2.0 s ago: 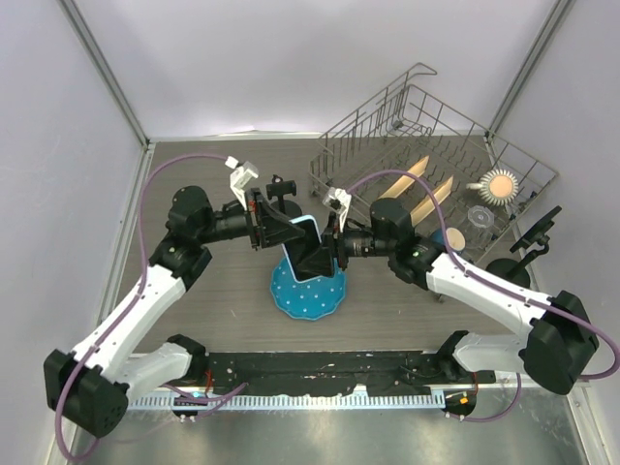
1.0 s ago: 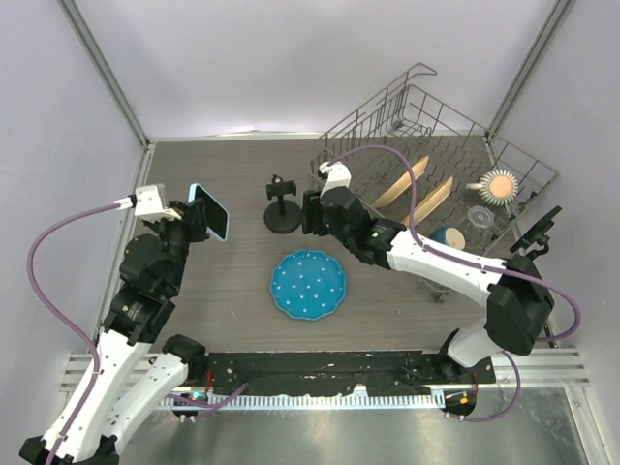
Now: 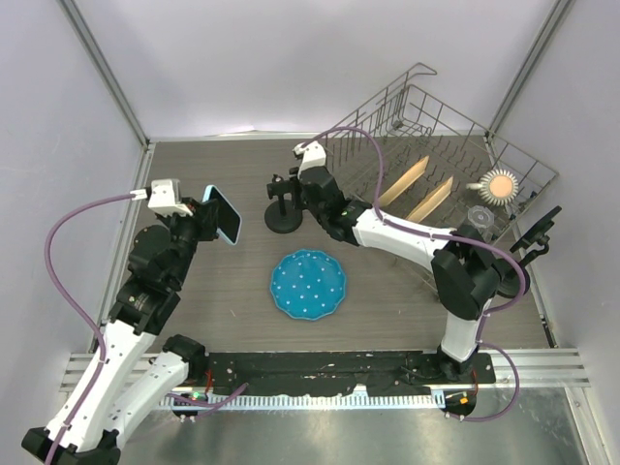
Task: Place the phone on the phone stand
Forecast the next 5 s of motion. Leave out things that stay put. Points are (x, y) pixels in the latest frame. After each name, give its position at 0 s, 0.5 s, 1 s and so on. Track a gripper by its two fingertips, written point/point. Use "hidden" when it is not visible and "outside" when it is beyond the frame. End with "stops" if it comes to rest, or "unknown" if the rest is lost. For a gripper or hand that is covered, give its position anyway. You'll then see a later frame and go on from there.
phone in light blue case: (222, 215) (237, 219) (257, 222) (285, 225) (285, 223) (285, 220) (284, 219) (282, 220) (280, 221) (277, 219) (272, 215)
black phone stand with round base: (283, 206) (274, 218) (266, 230) (265, 239) (266, 240) (267, 242) (267, 243) (266, 242) (265, 242) (263, 242) (260, 235)
robot's left gripper: (210, 199)/(214, 199) (231, 203)/(234, 204) (243, 203)/(246, 204) (286, 214)/(287, 218) (286, 207)/(287, 210) (285, 204)/(286, 207) (283, 204)/(284, 207) (280, 205)/(281, 208) (277, 203)/(278, 206) (274, 202)/(275, 204) (271, 200)/(272, 203)
robot's right gripper: (292, 187)/(299, 186) (285, 190)/(286, 190) (270, 204)/(271, 203) (270, 209)/(270, 208) (270, 214)/(270, 214) (270, 214)/(271, 213) (270, 215)/(271, 214) (269, 214)/(270, 213) (267, 214)/(267, 213) (266, 215)/(267, 214) (269, 207)/(269, 206)

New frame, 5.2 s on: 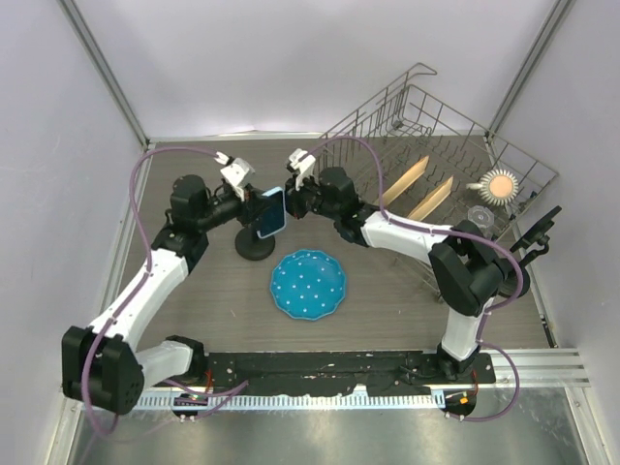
phone in light blue case: (270, 213) (261, 213) (244, 201) (252, 218) (261, 230) (247, 221) (246, 221) (246, 224) (247, 227) (248, 201) (315, 167)
black phone stand with round base: (259, 232) (255, 232) (241, 222) (246, 231) (253, 238) (248, 239) (248, 239) (249, 241) (256, 241) (261, 218) (320, 192)
robot's left gripper: (271, 196)/(274, 198) (254, 196)/(257, 198) (237, 183)/(240, 184) (249, 201)/(252, 203) (264, 219)/(267, 222) (229, 192)/(259, 210) (177, 188)/(216, 193) (179, 188)/(218, 192) (185, 187)/(222, 192) (181, 189)/(218, 192) (146, 202)/(182, 190)
robot's right gripper: (274, 200)/(275, 199) (271, 205)/(273, 204) (252, 212)/(252, 212) (288, 213)/(294, 208) (272, 237)/(279, 213) (266, 226)/(272, 201) (258, 217)/(259, 191) (245, 224)/(242, 210) (244, 225)/(243, 221) (235, 195)/(237, 191) (279, 146)/(284, 145)

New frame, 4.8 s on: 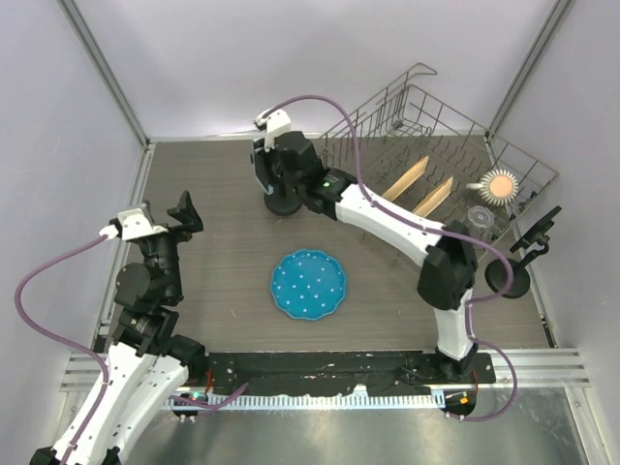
phone in light blue case: (262, 167) (406, 167) (495, 167) hidden hidden hidden hidden hidden hidden hidden hidden
black phone stand with round base: (279, 188) (390, 199) (458, 206) hidden hidden hidden (488, 297) (487, 301) stops
robot's left gripper: (150, 199)/(187, 190) (146, 202)/(182, 191) (149, 201)/(185, 190) (155, 200)/(190, 190) (159, 200)/(195, 191) (165, 198)/(201, 191) (169, 198)/(205, 192) stops
robot's right gripper: (258, 160)/(263, 158) (410, 127)/(417, 128) (526, 173)/(532, 176) (508, 204)/(515, 206) (512, 200)/(517, 204) (539, 209)/(545, 213) (508, 236)/(514, 240) (521, 257)/(525, 261) (513, 262)/(517, 267) (506, 252)/(519, 266) (505, 225)/(534, 253)

